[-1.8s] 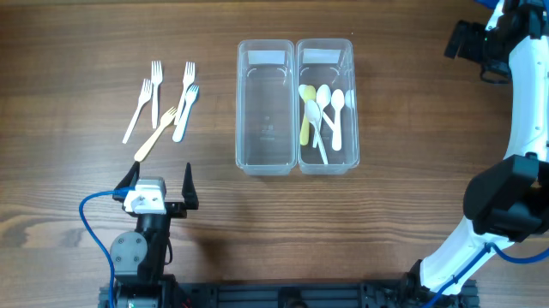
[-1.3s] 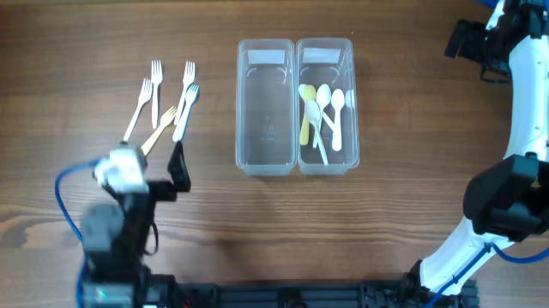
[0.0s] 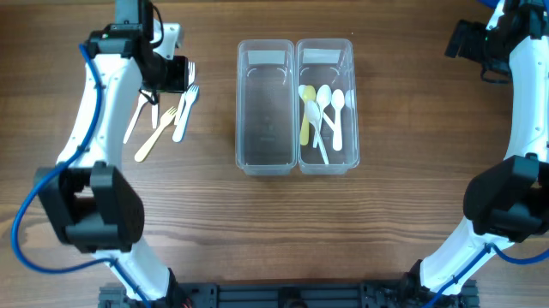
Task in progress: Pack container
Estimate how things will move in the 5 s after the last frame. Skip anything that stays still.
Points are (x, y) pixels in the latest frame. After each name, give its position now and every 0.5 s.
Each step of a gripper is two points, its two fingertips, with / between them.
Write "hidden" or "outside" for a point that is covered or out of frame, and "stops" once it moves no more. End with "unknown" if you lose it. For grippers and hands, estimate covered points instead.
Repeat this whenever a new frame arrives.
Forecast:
blue plastic fork: (186, 113) (186, 113) (186, 113) (186, 113) (186, 113) (185, 113) (184, 106) (183, 96) (206, 89) (252, 88) (249, 97)
robot's left gripper: (176, 82)/(187, 83) (182, 97)/(196, 97) (185, 93)/(194, 93) (190, 104)/(196, 104) (188, 105)/(195, 105) (183, 105)/(191, 106) (189, 105)/(189, 105) (188, 102)/(188, 102) (200, 76)/(201, 76) (267, 77)/(267, 77) (260, 68)/(279, 70)

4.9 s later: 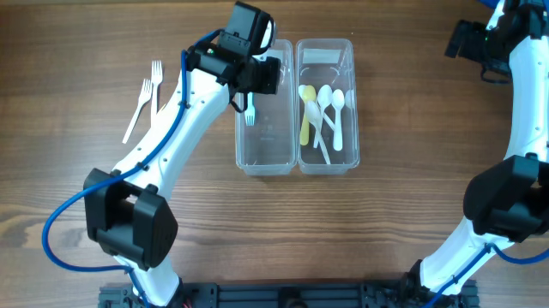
white plastic fork: (179, 92) (179, 92) (179, 92) (179, 92) (179, 92) (179, 92) (180, 92) (180, 88) (185, 66) (239, 70) (273, 103)
robot's left gripper: (263, 74)/(274, 75) (223, 37)/(242, 37) (137, 47)/(169, 41) (161, 75)/(178, 75) (166, 81)/(184, 81) (171, 88)/(189, 90) (178, 87)/(187, 88) (182, 89)/(183, 89) (176, 55)/(177, 55) (247, 66)/(248, 66) (274, 95)/(276, 95)

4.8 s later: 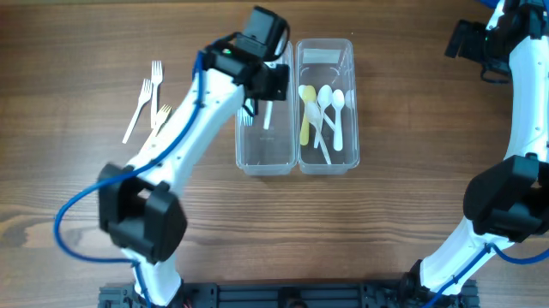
white plastic fork: (273, 93) (274, 118) stops
yellow plastic fork: (154, 133) (154, 133) (154, 133) (154, 133) (154, 133) (154, 133) (157, 135) (161, 137) (165, 121) (169, 93) (233, 97)
robot's left gripper: (273, 86)/(274, 86) (267, 94)/(280, 95) (196, 73)/(212, 70) (154, 92)/(171, 89) (159, 111)/(176, 110) (146, 121)/(161, 119) (154, 131)/(168, 130) (160, 133)/(165, 133) (162, 138)/(163, 137) (164, 90)/(165, 90) (250, 89)/(251, 89)

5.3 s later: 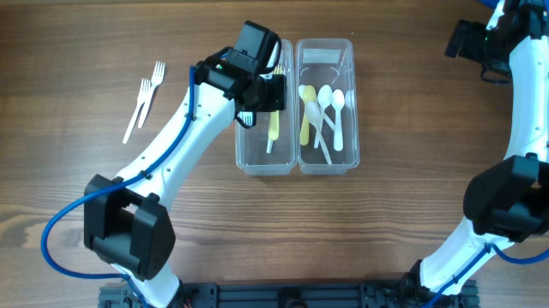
white plastic fork: (274, 119) (277, 117) (281, 107) stops
yellow plastic fork: (276, 103) (271, 122) (266, 129) stops
robot's left gripper: (276, 97)/(276, 97) (261, 96)/(286, 95) (218, 78)/(240, 75) (141, 74)/(163, 69) (146, 94)/(169, 92) (147, 92)/(167, 90) (142, 93)/(163, 93) (146, 95)/(167, 94) (149, 97)/(170, 96) (150, 95)/(167, 94) (146, 93)/(164, 93)

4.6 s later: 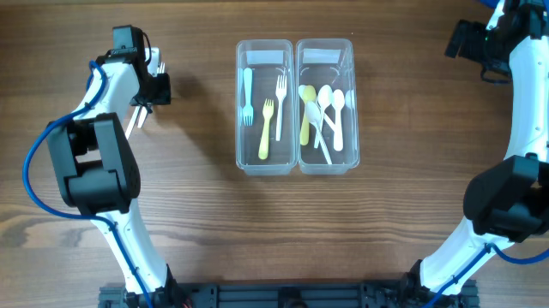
white plastic fork: (152, 94) (153, 95) (163, 93) (174, 93) (175, 93) (173, 93) (170, 94) (165, 82) (176, 65) (235, 75) (265, 103)
robot's left gripper: (150, 95)/(166, 95) (146, 94)/(164, 94) (157, 95)/(177, 96) (178, 94)/(197, 95) (171, 101)/(186, 96) (170, 96)/(182, 89) (166, 95)/(171, 90) (170, 93)/(170, 93) (170, 51)/(170, 51) (255, 74)/(256, 74) (268, 98)/(269, 98)

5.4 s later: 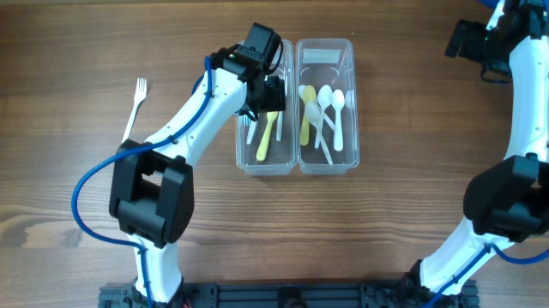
white plastic fork: (136, 110) hidden (136, 110) (136, 110) (136, 110) (136, 110) (137, 108) (137, 106) (168, 91) (229, 65) (260, 89)
robot's left gripper: (253, 104)/(280, 102) (186, 81)/(221, 78) (102, 80)/(141, 72) (96, 94)/(132, 91) (117, 96)/(153, 98) (125, 99)/(158, 103) (135, 101)/(146, 102) (140, 103)/(140, 103) (145, 57)/(145, 57) (234, 57)/(234, 57) (262, 85)/(266, 86)

